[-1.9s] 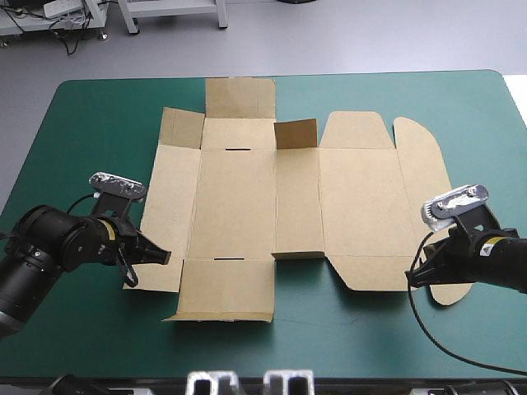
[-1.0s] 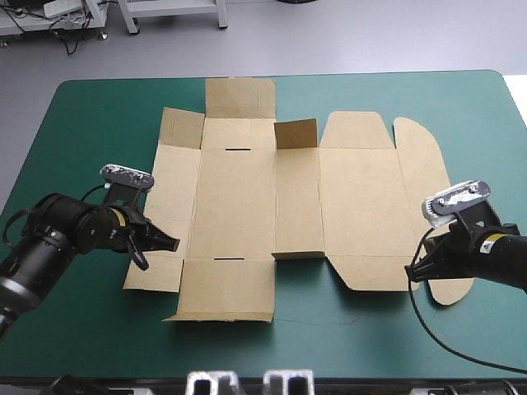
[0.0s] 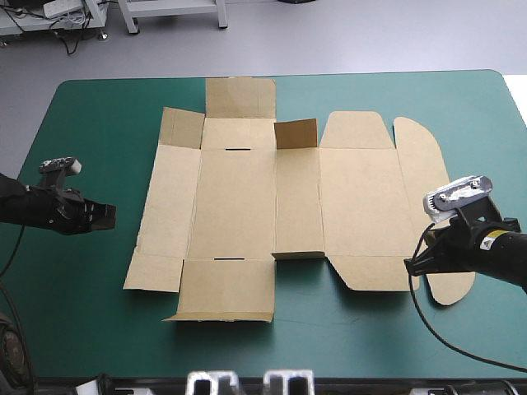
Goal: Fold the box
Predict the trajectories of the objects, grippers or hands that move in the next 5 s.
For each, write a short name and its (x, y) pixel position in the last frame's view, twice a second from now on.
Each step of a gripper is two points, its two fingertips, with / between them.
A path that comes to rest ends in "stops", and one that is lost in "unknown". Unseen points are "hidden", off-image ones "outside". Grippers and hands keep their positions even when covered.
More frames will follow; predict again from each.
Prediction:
brown cardboard box: (295, 202) (295, 202) (295, 202) (297, 202) (301, 201) (303, 199) (318, 190) (288, 216) (288, 216) (301, 217) (294, 218)
left gripper: (115, 211)/(114, 224) (137, 219)/(128, 226) (151, 221)/(143, 233) (173, 220)/(161, 228) (169, 219)/(165, 222) (171, 208)/(167, 211) (183, 168)/(179, 171) (202, 125)/(199, 123) (238, 99)/(237, 96) (257, 105)/(257, 101) (252, 110)/(252, 106)
right gripper: (428, 239)/(426, 235) (428, 239)/(426, 235) (428, 239)/(426, 235) (428, 239)/(426, 235) (428, 239)/(426, 235) (428, 239)/(426, 235) (428, 239)/(426, 235) (426, 230)/(424, 225) (424, 218)/(422, 213) (423, 211)/(421, 206) (432, 183)/(430, 177)

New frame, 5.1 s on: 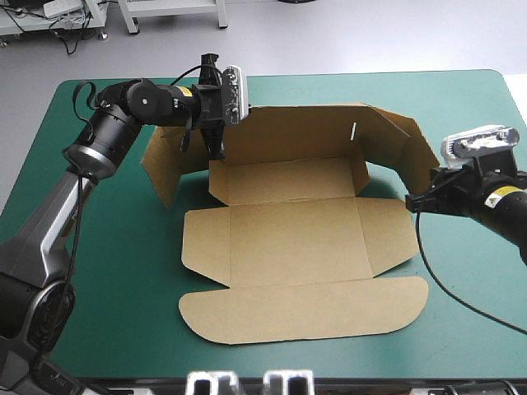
brown cardboard box: (292, 218) (294, 217) (294, 215) (294, 214) (290, 212) (286, 208) (285, 203) (286, 198) (287, 198) (285, 203) (285, 205)
left gripper: (251, 110)/(251, 106) (254, 112)/(254, 108) (254, 112)/(254, 107) (253, 110)/(253, 105) (253, 110)/(253, 105) (252, 106)/(251, 101) (249, 98)/(248, 93) (248, 94)/(248, 89) (249, 98)/(249, 93) (252, 109)/(253, 104) (254, 119)/(254, 113)
right gripper: (433, 178)/(431, 172) (417, 124)/(416, 119) (403, 88)/(402, 83) (397, 89)/(396, 84) (393, 105)/(393, 100) (390, 118)/(389, 113) (390, 119)/(389, 114) (389, 113)/(388, 108) (383, 124)/(382, 119) (374, 147)/(373, 142) (373, 159)/(372, 154)

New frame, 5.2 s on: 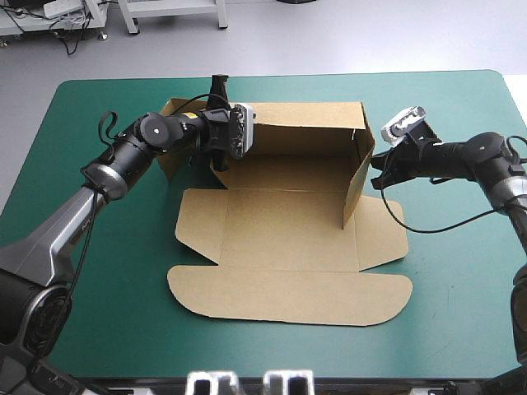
brown cardboard box: (284, 207) (284, 209) (285, 209) (288, 208) (294, 211) (301, 218) (311, 225) (316, 223) (326, 232) (338, 249) (331, 245)
left gripper: (254, 123)/(255, 118) (259, 134)/(260, 129) (263, 133)/(264, 128) (266, 128)/(266, 123) (277, 137)/(277, 124) (292, 155)/(294, 129) (295, 151)/(295, 136) (215, 114)/(216, 106) (142, 133)/(145, 128) (121, 160)/(124, 156) (122, 162)/(124, 158)
right gripper: (372, 165)/(371, 160) (371, 169)/(370, 164) (354, 181)/(354, 176) (345, 169)/(344, 164) (347, 155)/(350, 148) (351, 149)/(359, 137) (350, 144)/(364, 137) (355, 143)/(365, 138) (366, 139)/(372, 136) (373, 144)/(380, 141) (365, 142)/(371, 140)

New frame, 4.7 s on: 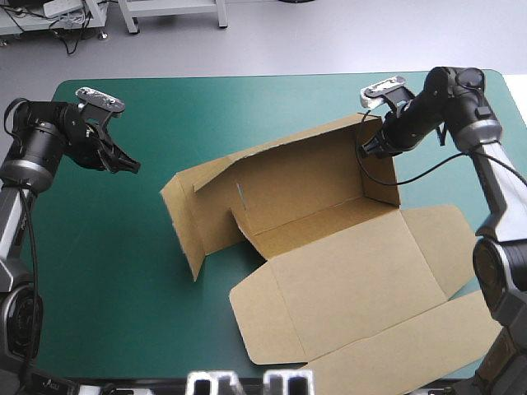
brown cardboard box: (342, 257) (326, 238) (323, 237) (321, 236) (319, 235) (336, 203) (338, 167) (342, 165) (345, 163) (352, 162) (345, 163)
left gripper: (120, 162)/(123, 158) (123, 162)/(125, 158) (126, 161)/(129, 157) (130, 159)/(132, 155) (134, 158)/(136, 154) (136, 144)/(137, 140) (176, 137)/(176, 132) (221, 137)/(221, 133) (235, 125)/(235, 121) (241, 126)/(241, 120) (242, 127)/(242, 121)
right gripper: (375, 148)/(381, 146) (359, 139)/(366, 137) (359, 147)/(365, 145) (358, 155)/(365, 153) (358, 164)/(365, 161) (382, 129)/(389, 127) (406, 94)/(412, 91) (395, 95)/(402, 92) (395, 94)/(402, 91) (392, 95)/(399, 92) (381, 93)/(387, 91)

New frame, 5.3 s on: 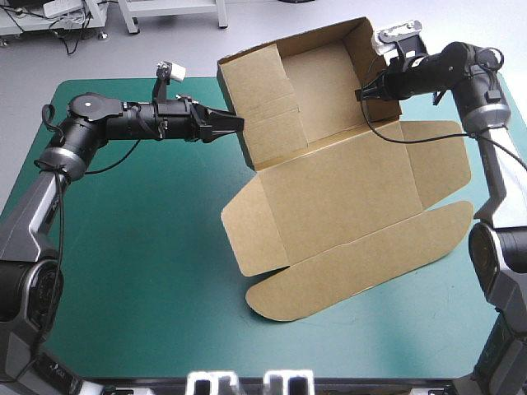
brown cardboard box: (340, 163) (326, 169) (312, 175) (298, 181) (299, 207) (301, 216) (303, 222) stops
left gripper: (243, 128)/(243, 121) (244, 127)/(244, 119) (236, 126)/(234, 119) (222, 127)/(219, 122) (222, 143)/(217, 142) (229, 148)/(224, 147) (235, 154)/(229, 152) (239, 160)/(229, 158) (239, 158)/(220, 152) (238, 145)/(216, 137) (218, 116)/(200, 112)
right gripper: (374, 92)/(380, 90) (360, 94)/(367, 91) (348, 99)/(354, 96) (336, 105)/(343, 103) (344, 133)/(351, 130) (348, 149)/(355, 147) (347, 160)/(358, 158) (335, 163)/(358, 159) (333, 161)/(363, 154) (337, 146)/(366, 138) (344, 126)/(371, 118)

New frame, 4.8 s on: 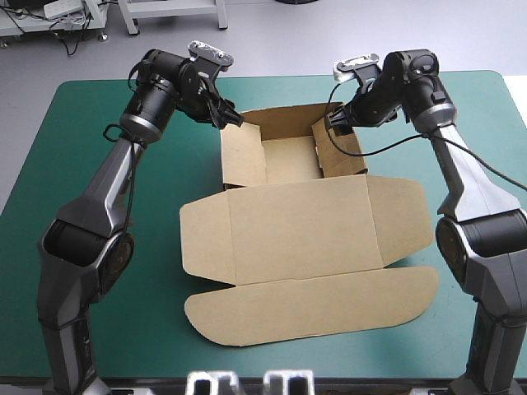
brown cardboard box: (305, 223) (305, 223) (305, 223) (305, 223) (364, 207) (424, 194) (455, 195) (463, 195) stops
left gripper: (235, 123)/(214, 118) (187, 102)/(175, 99) (156, 211)/(150, 211) (153, 239)/(148, 241) (144, 238)/(140, 241) (138, 238)/(134, 241) (138, 238)/(134, 241) (137, 238)/(133, 241) (136, 237)/(132, 240) (137, 236)/(133, 239) (147, 253)/(143, 256)
right gripper: (339, 132)/(367, 123) (352, 116)/(378, 107) (344, 128)/(371, 118) (339, 150)/(363, 145) (401, 136)/(415, 133) (468, 128)/(475, 126) (512, 137)/(521, 136) (510, 112)/(525, 112) (481, 72)/(498, 71) (402, 138)/(417, 131) (408, 213)/(417, 205)

